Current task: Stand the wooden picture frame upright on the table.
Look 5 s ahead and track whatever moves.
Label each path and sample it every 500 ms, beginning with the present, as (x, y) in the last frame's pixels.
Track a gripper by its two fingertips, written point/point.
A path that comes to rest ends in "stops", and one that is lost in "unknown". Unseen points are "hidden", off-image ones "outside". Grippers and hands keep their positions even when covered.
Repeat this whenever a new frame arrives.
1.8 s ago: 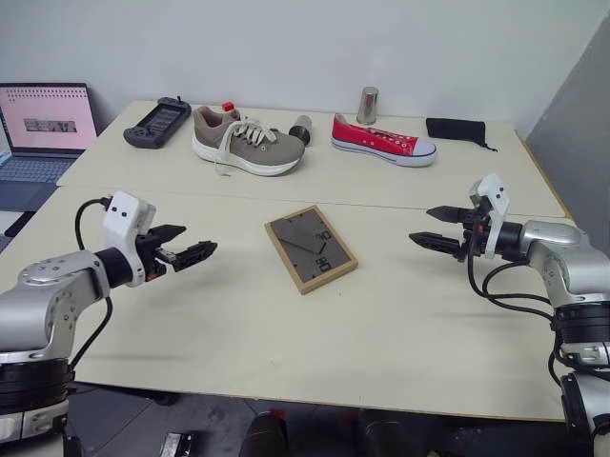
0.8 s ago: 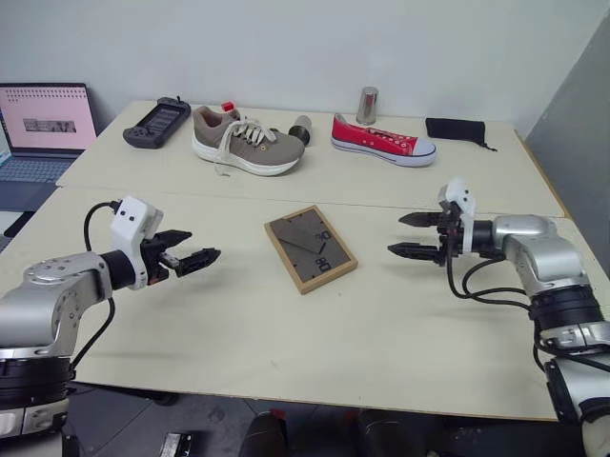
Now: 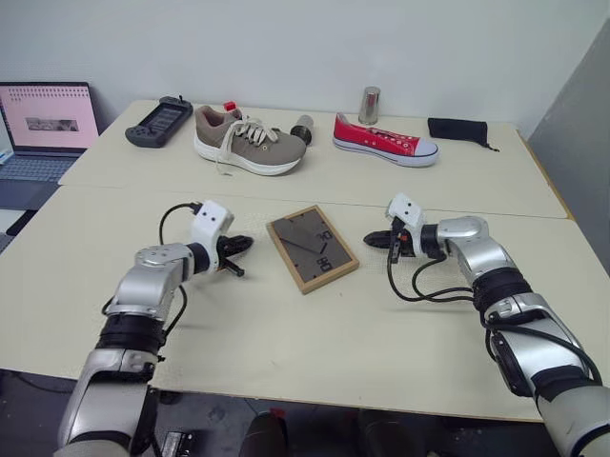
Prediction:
wooden picture frame: (311, 249) (322, 246) (320, 250) (325, 254) (335, 266) (333, 278) (329, 287) stops
left gripper: (253, 242)/(252, 239) (291, 237)/(289, 234) (285, 253)/(283, 250) (292, 266)/(290, 262) (303, 284)/(302, 280) (305, 302)/(304, 298) (290, 299)/(288, 296) (287, 285)/(286, 282) (293, 279)/(291, 276) (280, 264)/(278, 262) (273, 271)/(270, 271)
right gripper: (363, 240)/(365, 237) (355, 259)/(356, 256) (362, 261)/(364, 258) (360, 262)/(362, 260) (366, 274)/(368, 271) (365, 284)/(367, 281) (363, 286)/(365, 283) (362, 289)/(364, 286) (362, 292)/(364, 289) (371, 285)/(373, 282) (375, 281)/(377, 278)

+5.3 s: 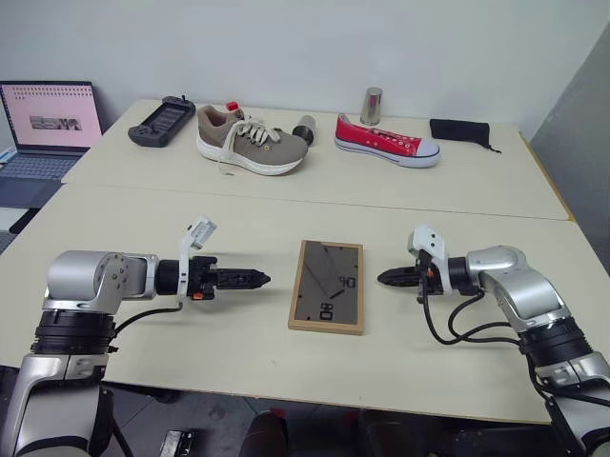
wooden picture frame: (327, 287) (327, 287) (324, 285) (312, 280) (312, 275) (312, 249) (312, 223) (312, 208) (310, 208) (308, 209) (308, 214)
left gripper: (271, 278)/(266, 281) (287, 284)/(278, 289) (309, 282)/(299, 289) (317, 290)/(310, 295) (317, 291)/(312, 295) (314, 268)/(310, 272) (311, 244)/(307, 248) (309, 230)/(306, 234) (308, 230)/(304, 235) (306, 231)/(302, 235) (306, 236)/(302, 240)
right gripper: (377, 279)/(379, 276) (376, 287)/(378, 284) (359, 292)/(360, 290) (348, 289)/(350, 287) (345, 283)/(347, 279) (333, 253)/(337, 243) (321, 222)/(327, 207) (306, 204)/(317, 180) (311, 205)/(323, 183) (309, 210)/(321, 188) (325, 225)/(337, 200)

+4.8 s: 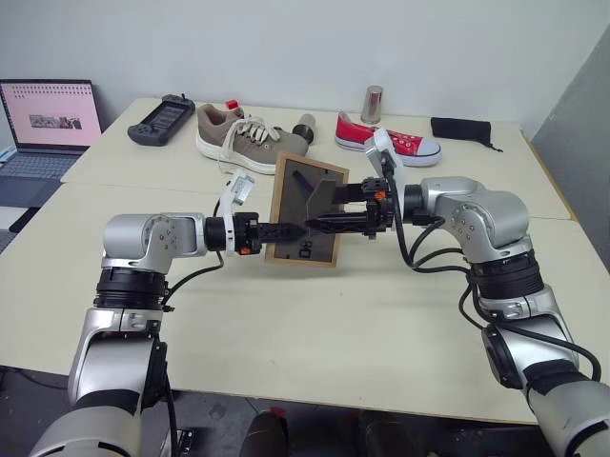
wooden picture frame: (307, 209) (310, 222) (308, 236) (323, 243) (325, 239) (327, 240) (337, 230) (338, 189) (319, 213) (319, 226) (326, 225)
left gripper: (305, 231)/(301, 236) (307, 242)/(303, 247) (307, 246)/(302, 252) (320, 253)/(315, 260) (322, 250)/(316, 257) (324, 251)/(318, 260) (291, 220)/(283, 235) (271, 245)/(250, 236) (266, 265)/(242, 242) (266, 265)/(241, 241) (262, 254)/(237, 231)
right gripper: (304, 223)/(318, 196) (357, 228)/(365, 206) (383, 248)/(387, 209) (353, 239)/(352, 202) (345, 239)/(338, 211) (344, 235)/(340, 219) (352, 230)/(350, 213) (338, 212)/(346, 199) (321, 236)/(330, 227) (322, 246)/(330, 235) (346, 265)/(355, 240)

